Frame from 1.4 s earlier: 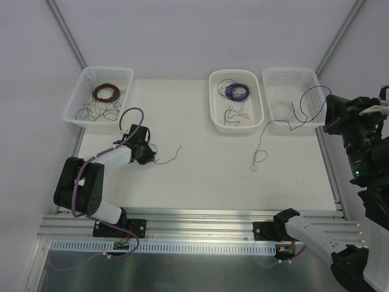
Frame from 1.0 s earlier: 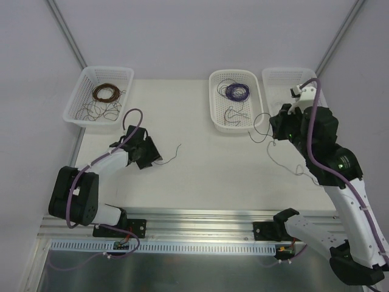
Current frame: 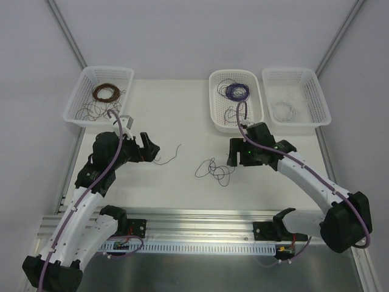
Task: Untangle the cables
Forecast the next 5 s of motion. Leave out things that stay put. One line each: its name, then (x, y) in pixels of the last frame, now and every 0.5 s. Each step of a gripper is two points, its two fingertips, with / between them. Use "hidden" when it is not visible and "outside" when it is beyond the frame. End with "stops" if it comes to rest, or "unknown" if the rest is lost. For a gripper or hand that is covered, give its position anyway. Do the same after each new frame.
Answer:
long thin purple cable: (216, 171) (216, 171) (216, 161) (224, 135) (238, 102) (233, 108) (233, 112) stops
short thin dark cable: (163, 156) (163, 156) (163, 156) (163, 156) (163, 156) (163, 156) (163, 156) (163, 156) (163, 155) (174, 158) (192, 167)
robot's left gripper: (139, 145)/(159, 147) (132, 149)/(153, 150) (130, 149)/(152, 150) (130, 149)/(151, 149) (129, 149)/(151, 149) (129, 149)/(151, 149) (131, 151)/(152, 150) (138, 163)/(156, 155) (146, 158)/(150, 156) (163, 158)/(163, 158) (186, 160)/(187, 160)
robot's right gripper: (228, 163)/(245, 163) (206, 163)/(224, 160) (214, 166)/(214, 166) (222, 113)/(222, 113) (245, 76)/(245, 76) (231, 88)/(244, 89) (212, 124)/(231, 120) (226, 141)/(246, 136) (231, 157)/(250, 152) (224, 161)/(241, 155) (212, 159)/(227, 155)

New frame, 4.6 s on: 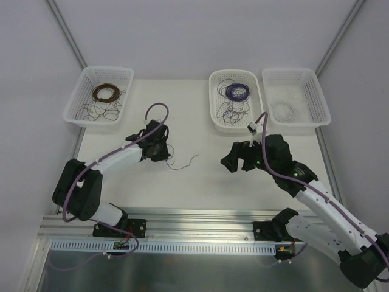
short thin dark cable: (177, 159) (194, 168) (195, 170) (197, 168) (217, 139) (234, 94) (232, 93) (233, 112) (238, 117) stops
robot's left gripper: (167, 158)/(167, 157) (188, 160)/(189, 160) (194, 164)/(194, 165) (195, 163)/(197, 164) (179, 148)/(196, 158) (138, 151)/(160, 151) (129, 155)/(152, 155) (124, 153)/(147, 151) (106, 153)/(129, 148) (90, 160)/(113, 152) (84, 167)/(108, 158)
robot's right gripper: (221, 160)/(238, 155) (211, 159)/(225, 155) (200, 154)/(212, 149) (206, 152)/(206, 152) (224, 121)/(224, 121) (250, 68)/(250, 68) (241, 73)/(241, 73) (237, 100)/(257, 99) (281, 106)/(309, 108) (319, 151)/(349, 159) (305, 165)/(333, 173)

